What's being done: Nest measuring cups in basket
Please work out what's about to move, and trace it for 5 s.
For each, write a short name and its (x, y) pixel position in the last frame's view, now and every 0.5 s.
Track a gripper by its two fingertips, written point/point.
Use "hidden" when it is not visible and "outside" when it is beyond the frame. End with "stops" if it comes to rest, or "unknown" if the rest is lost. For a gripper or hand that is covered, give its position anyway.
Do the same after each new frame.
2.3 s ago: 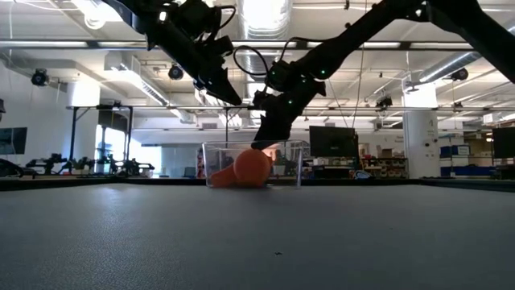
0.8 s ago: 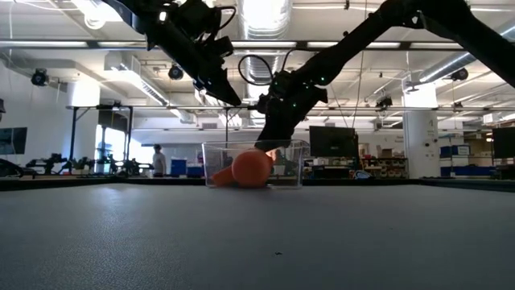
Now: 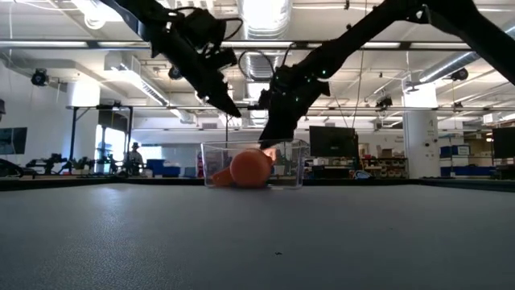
robot's left gripper: (238, 115)/(240, 116) (243, 137)/(243, 138) (241, 132)/(242, 134) (236, 136)/(236, 137) (232, 146)/(231, 147) (234, 146)/(233, 148) (233, 156)/(232, 158) (234, 159)/(233, 161) (235, 158)/(234, 161) stops
robot's right gripper: (263, 140)/(264, 145) (269, 127)/(270, 130) (272, 132)/(274, 134) (267, 143)/(270, 144) (262, 157)/(266, 156) (265, 159)/(268, 159) (262, 155)/(265, 155) (263, 155)/(266, 155) (267, 160)/(270, 159) (268, 160)/(270, 160) (267, 144)/(269, 143)

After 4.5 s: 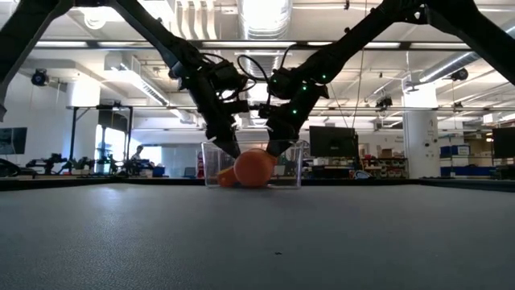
clear plastic basket: (254, 164) (254, 164) (253, 164) (256, 164) (262, 164) (262, 164) (262, 164) (264, 164) (268, 164) stops
orange nested measuring cups: (249, 169) (249, 169) (249, 169) (252, 169) (258, 169) (258, 169) (260, 169) (266, 168) (272, 167) (276, 159) (277, 141)
robot's left gripper: (239, 155)/(239, 159) (238, 157)/(237, 161) (234, 159)/(232, 164) (237, 169)/(235, 174) (242, 157)/(239, 161) (248, 150)/(244, 152) (252, 160)/(247, 161) (254, 173)/(250, 174) (256, 185)/(254, 184) (258, 169)/(258, 168) (260, 149)/(260, 149)
robot's right gripper: (268, 160)/(270, 160) (267, 144)/(269, 143) (263, 139)/(263, 139) (264, 139)/(264, 139) (268, 134)/(268, 134) (284, 133)/(284, 133) (283, 142)/(283, 142) (281, 141)/(281, 141) (281, 141)/(281, 141) (282, 139)/(282, 139) (284, 119)/(284, 119)

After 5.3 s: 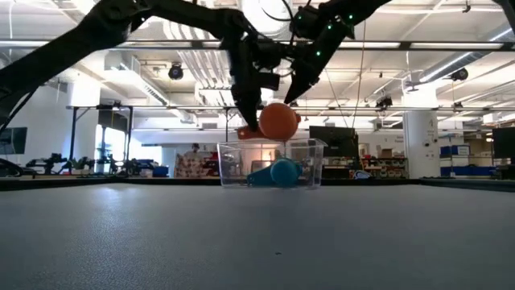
orange nested measuring cups: (273, 123) (250, 117) (229, 124) (223, 164) (225, 173) (233, 173) (233, 173) (233, 173) (233, 173) (227, 174) (219, 174)
robot's left gripper: (255, 130)/(255, 130) (231, 119)/(231, 120) (208, 118)/(208, 120) (205, 149)/(205, 156) (200, 160)/(196, 176) (190, 115)/(187, 129) (227, 83)/(230, 87) (224, 122)/(231, 122) (225, 151)/(233, 151) (234, 156)/(236, 156) (240, 155)/(243, 155)
robot's right gripper: (286, 103)/(286, 103) (290, 98)/(290, 98) (286, 96)/(286, 96) (283, 94)/(283, 94) (281, 93)/(281, 93) (281, 107)/(281, 107) (282, 141)/(282, 141) (286, 136)/(286, 136) (287, 136)/(287, 136) (287, 134)/(287, 134) (287, 122)/(287, 122)

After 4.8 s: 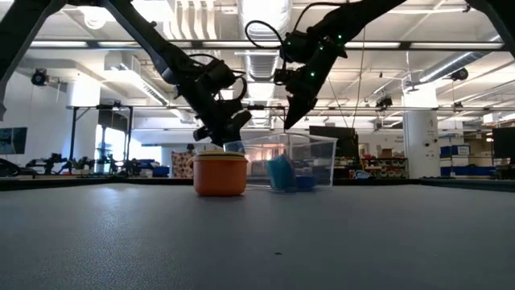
teal measuring cup: (281, 173) (283, 173) (277, 173) (277, 173) (277, 173) (280, 173) (292, 165) (287, 124) (253, 106) (237, 116) (227, 133)
small blue measuring cup: (303, 182) (304, 181) (298, 182) (298, 182) (296, 182) (293, 182) (282, 181) (276, 181) stops
robot's left gripper: (240, 155)/(242, 155) (237, 154)/(240, 154) (222, 139)/(234, 138) (259, 128)/(258, 130) (271, 160)/(267, 161) (268, 178)/(264, 178) (273, 168)/(272, 168) (270, 127)/(270, 127) (239, 111)/(239, 111) (203, 108)/(203, 108) (203, 131)/(203, 131)
robot's right gripper: (287, 128)/(287, 128) (287, 122)/(287, 122) (287, 122)/(287, 122) (289, 110)/(289, 110) (299, 88)/(299, 88) (307, 93)/(307, 93) (308, 86)/(308, 86) (309, 82)/(309, 82) (313, 81)/(313, 81) (310, 78)/(310, 78) (309, 77)/(309, 77)

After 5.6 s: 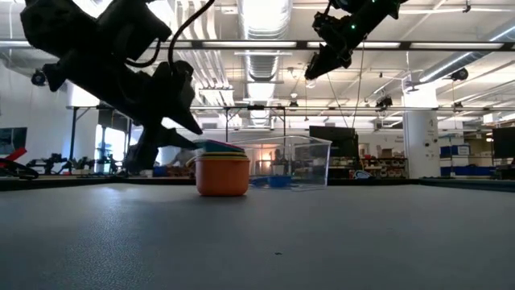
small blue measuring cup: (275, 181) (275, 181) (275, 181) (275, 181) (275, 181) (275, 181) (272, 179) (269, 176) (265, 173) (266, 180) (266, 181)
robot's left gripper: (201, 135)/(197, 146) (200, 93)/(196, 109) (251, 92)/(249, 96) (277, 138)/(276, 138) (271, 172)/(271, 171) (269, 176)/(269, 176) (279, 172)/(276, 173) (274, 182)/(273, 182) (275, 161)/(275, 161) (270, 137)/(270, 137) (266, 168)/(266, 168)
robot's right gripper: (309, 77)/(309, 77) (309, 77)/(309, 77) (308, 78)/(308, 78) (311, 87)/(311, 87) stops

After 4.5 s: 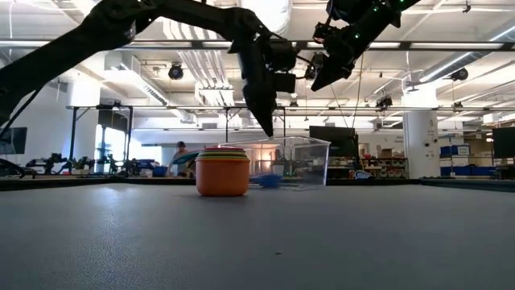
robot's left gripper: (270, 137)/(270, 137) (266, 168)/(266, 168) (264, 178)/(266, 178) (264, 181)/(264, 181) (268, 153)/(268, 153) (264, 166)/(264, 166) (269, 164)/(273, 165) (274, 151)/(282, 152) (267, 173)/(277, 173) (264, 181)/(274, 182) (270, 178)/(271, 178)

